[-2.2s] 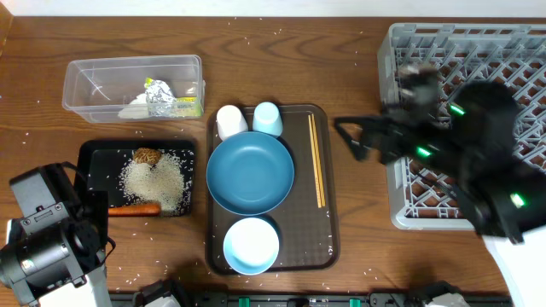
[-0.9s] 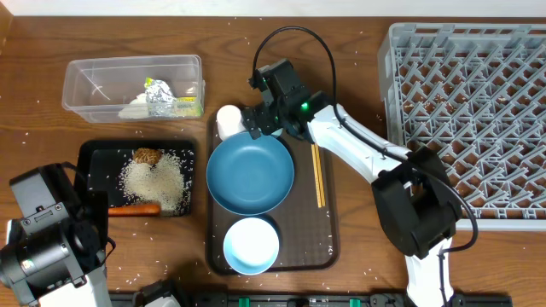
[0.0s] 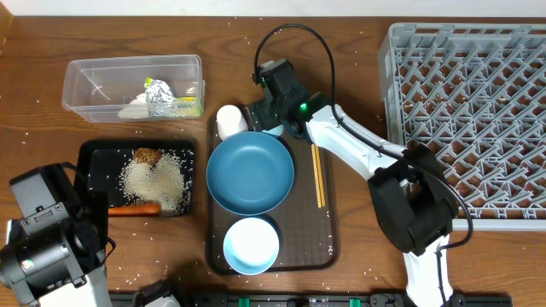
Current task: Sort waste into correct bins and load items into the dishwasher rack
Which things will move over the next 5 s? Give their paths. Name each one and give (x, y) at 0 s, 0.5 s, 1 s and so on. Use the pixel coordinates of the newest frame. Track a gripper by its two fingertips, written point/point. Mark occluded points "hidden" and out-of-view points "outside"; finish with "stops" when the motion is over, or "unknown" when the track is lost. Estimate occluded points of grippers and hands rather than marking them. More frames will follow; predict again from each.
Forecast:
light blue cup: (269, 119) (270, 120) (326, 113) (418, 102) (510, 91) (519, 102) hidden (501, 107) stops
robot's right gripper: (252, 113)/(280, 100) (256, 112)/(274, 103) (262, 105)/(281, 97) (392, 36)/(416, 36) (534, 50)/outside (526, 74)/outside (468, 34)/(508, 41) (273, 69)/(310, 50) (211, 116)/(243, 92) (212, 123)/(243, 103) (212, 123)/(242, 105)

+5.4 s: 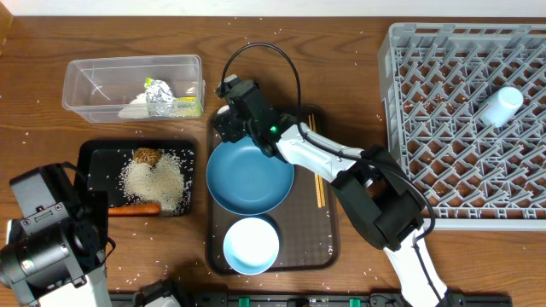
pale pink cup: (231, 122) (239, 121) (243, 120) (243, 120) hidden (241, 120) (245, 117) (284, 78) (419, 74) (543, 84) (537, 103)
robot's right gripper: (214, 121)/(237, 108) (227, 99)/(250, 89) (350, 24)/(383, 24) (240, 89)/(273, 74) (220, 116)/(253, 99) (222, 123)/(248, 110) (229, 119)/(250, 109) (271, 68)/(293, 62) (463, 26)/(491, 32) outside outside

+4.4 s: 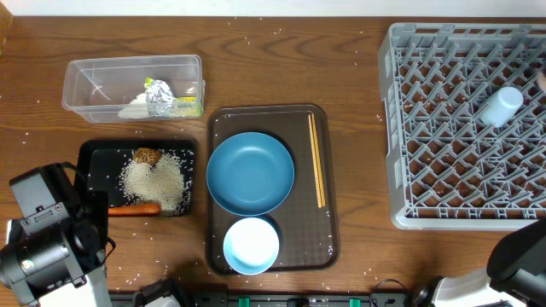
pale pink cup: (544, 80) (538, 99) (532, 119) (526, 134) stops
large dark blue bowl: (250, 173) (250, 173) (250, 173) (250, 173) (250, 173) (250, 173) (250, 174) (252, 173) (256, 165) (286, 134) (350, 92)
robot's right gripper: outside outside outside (437, 34)/(478, 41) (252, 141)/(285, 124) (214, 195)/(236, 171) (211, 207)/(228, 187) (215, 207)/(227, 194) (222, 192)/(222, 192) (251, 140)/(251, 140) (354, 70)/(354, 70)

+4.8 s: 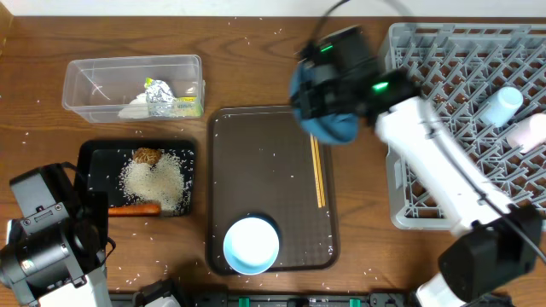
large dark blue bowl: (326, 101) (386, 79) (445, 56) (440, 41) (423, 37) (435, 41) (449, 47) (459, 59) (457, 70) stops
robot's right gripper: (301, 96)/(301, 96) (423, 61)/(423, 61) (456, 46)/(456, 46) (441, 28)/(441, 28) (420, 23)/(420, 23) (448, 22)/(448, 22) (458, 27)/(459, 29) (487, 53)/(507, 75) (507, 27)/(544, 56) (319, 102)/(358, 99) (247, 206)/(268, 192)

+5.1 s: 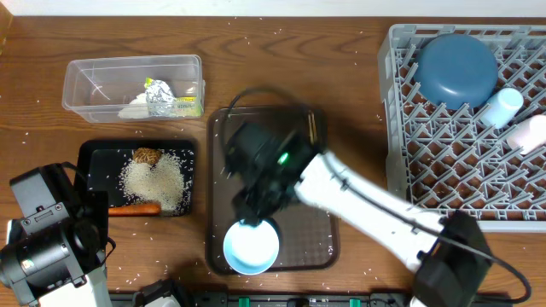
small light blue bowl: (251, 246) (251, 246) (251, 246) (264, 230) (276, 215) (280, 207) (275, 206) (286, 188) (341, 158) (369, 153) (365, 158)
robot's right gripper: (240, 226)/(260, 210) (228, 268)/(243, 251) (233, 273)/(247, 259) (254, 230)/(266, 221) (258, 219)/(271, 210) (257, 227)/(263, 222) (259, 224)/(259, 224) (259, 206)/(259, 206) (325, 148)/(325, 148) (438, 118)/(438, 118) (376, 137)/(389, 136)

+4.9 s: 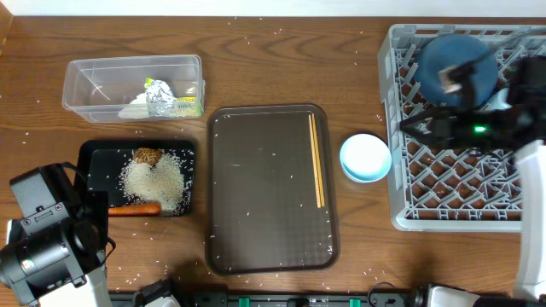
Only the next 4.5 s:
small light blue bowl: (365, 158) (363, 159) (363, 159) (364, 159) (365, 157) (362, 146) (357, 123) (357, 123) stops
robot's right gripper: (393, 128)/(401, 129) (345, 157)/(374, 154) (341, 163)/(364, 161) (339, 167)/(360, 165) (344, 163)/(344, 163) (336, 147)/(336, 147) (352, 104)/(352, 104) (442, 81)/(442, 81) (357, 109)/(374, 111) (337, 143)/(353, 139)

